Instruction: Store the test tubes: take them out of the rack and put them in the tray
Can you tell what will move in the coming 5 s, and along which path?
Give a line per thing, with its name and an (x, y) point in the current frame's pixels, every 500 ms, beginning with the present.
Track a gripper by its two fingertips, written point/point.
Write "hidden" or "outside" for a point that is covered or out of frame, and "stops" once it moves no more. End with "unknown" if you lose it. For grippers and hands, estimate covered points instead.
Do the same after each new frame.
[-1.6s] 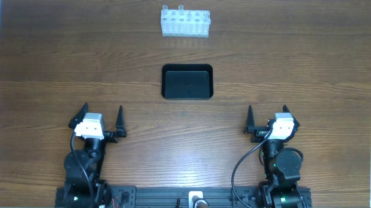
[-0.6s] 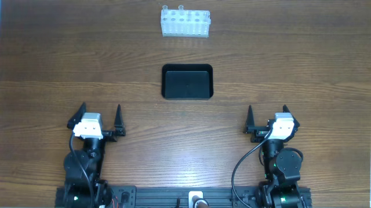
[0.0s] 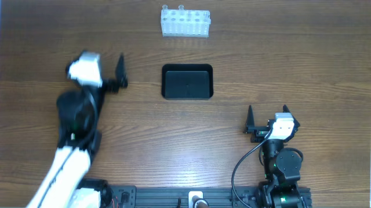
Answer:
left gripper: (85, 50)/(122, 53) outside outside (151, 6)/(174, 6) (154, 6)/(173, 7) (158, 8)/(171, 8) (161, 8)/(169, 9) (163, 9)/(168, 9) (163, 8)/(168, 9) (163, 7)/(168, 8) outside

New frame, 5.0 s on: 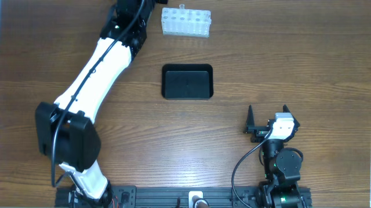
left gripper: outside outside outside (166, 70)/(171, 70) (165, 72)/(171, 72) (165, 73)/(172, 74) outside (162, 2)/(184, 3) (165, 3)/(186, 3) (168, 3)/(187, 3) (172, 4)/(188, 4)

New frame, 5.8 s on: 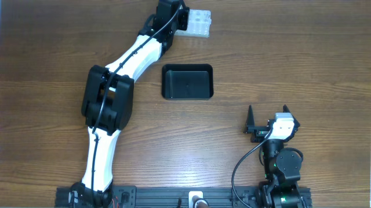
clear test tube: hidden hidden hidden hidden hidden hidden (173, 53) (178, 64) (179, 78) (178, 80) (177, 83)
left gripper: (177, 8)/(186, 8) (179, 8)/(184, 8) (180, 8)/(184, 9) (180, 8)/(184, 9) (179, 4)/(184, 5) (179, 1)/(184, 2) (170, 45)/(175, 46) (176, 55)/(180, 56) (177, 69)/(182, 70) (176, 72)/(181, 73) (174, 74)/(180, 75)

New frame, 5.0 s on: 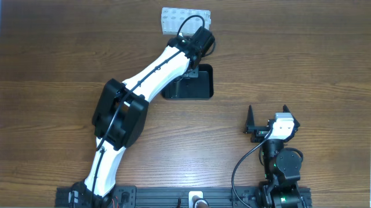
left gripper: (174, 74)/(180, 75) outside outside outside outside (80, 86)/(117, 89) (90, 99)/(125, 103) (92, 102)/(126, 106) stops

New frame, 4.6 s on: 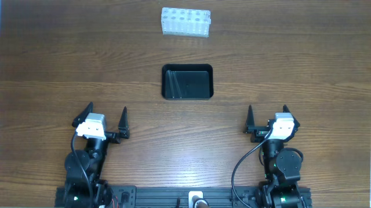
right gripper: (250, 105)/(285, 105) (249, 101)/(284, 99) (226, 67)/(260, 60) (182, 39)/(206, 26) (172, 15)/(195, 10) (175, 13)/(194, 9) (179, 13)/(195, 11) (184, 15)/(195, 14) (188, 15)/(193, 14) stops

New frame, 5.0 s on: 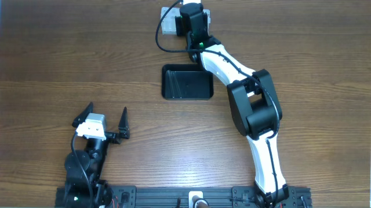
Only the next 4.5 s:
clear test tube: hidden hidden hidden (188, 70) (187, 81) (189, 84) (192, 84) stops
right gripper: (188, 14)/(193, 13) outside (191, 30)/(196, 29) (186, 62)/(191, 62) (185, 73)/(190, 73) (185, 75)/(192, 75) (181, 71)/(195, 71) (184, 58)/(201, 57) (190, 38)/(209, 37) (197, 18)/(217, 18)

